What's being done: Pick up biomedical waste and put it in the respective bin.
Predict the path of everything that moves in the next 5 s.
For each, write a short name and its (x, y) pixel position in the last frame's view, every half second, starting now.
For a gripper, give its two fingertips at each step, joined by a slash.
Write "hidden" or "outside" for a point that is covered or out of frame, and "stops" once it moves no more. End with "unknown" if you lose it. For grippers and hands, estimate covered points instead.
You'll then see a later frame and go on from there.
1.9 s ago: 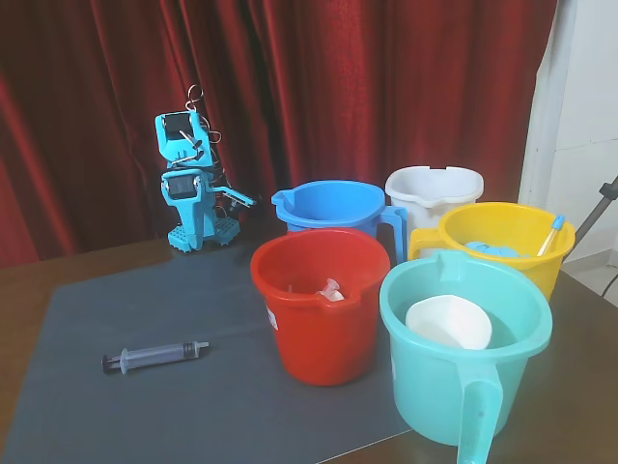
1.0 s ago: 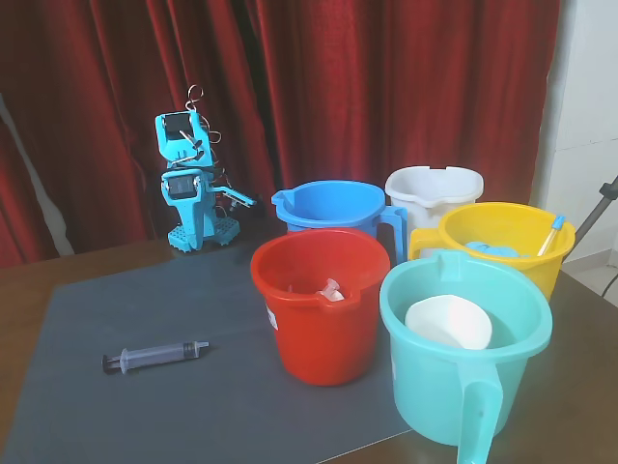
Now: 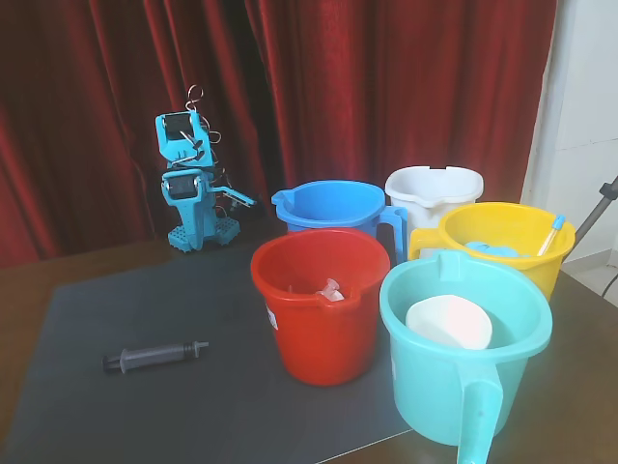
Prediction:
gripper: (201, 250)/(201, 250) (172, 212)/(172, 212) (160, 223)/(160, 223) (140, 315)/(140, 315) (125, 318)/(124, 320) (128, 321)/(123, 330) (139, 348)/(135, 357) (152, 348)/(147, 361) (149, 353)/(143, 368) (156, 357)/(150, 373) (158, 367)/(157, 370)

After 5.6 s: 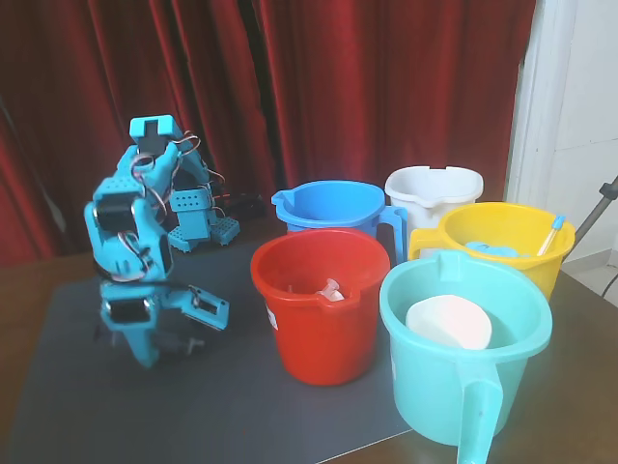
clear plastic syringe: (147, 340) (169, 297) (191, 254) (276, 198) (312, 183) (316, 198) (323, 201) (321, 185) (323, 203) (328, 311) (328, 311)
gripper: (151, 362)/(150, 364) (164, 321)/(163, 322) (185, 287)/(184, 287) (275, 229)/(274, 229) (322, 211)/(321, 211) (329, 229)/(329, 229) (335, 232)/(334, 231) (336, 214)/(335, 214) (336, 215)/(334, 213) (337, 215)/(332, 210) (266, 88)/(266, 88)

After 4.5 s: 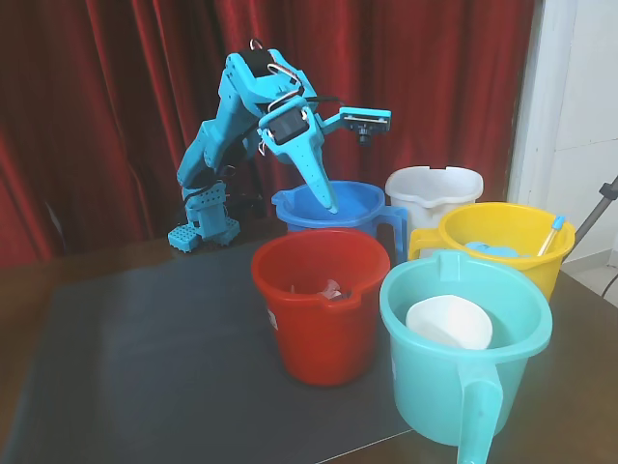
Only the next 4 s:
gripper: (337, 215)/(332, 210) (266, 88)/(266, 88) (220, 75)/(220, 75) (203, 144)/(203, 144) (191, 191)/(191, 191) (201, 248)/(201, 248) stops

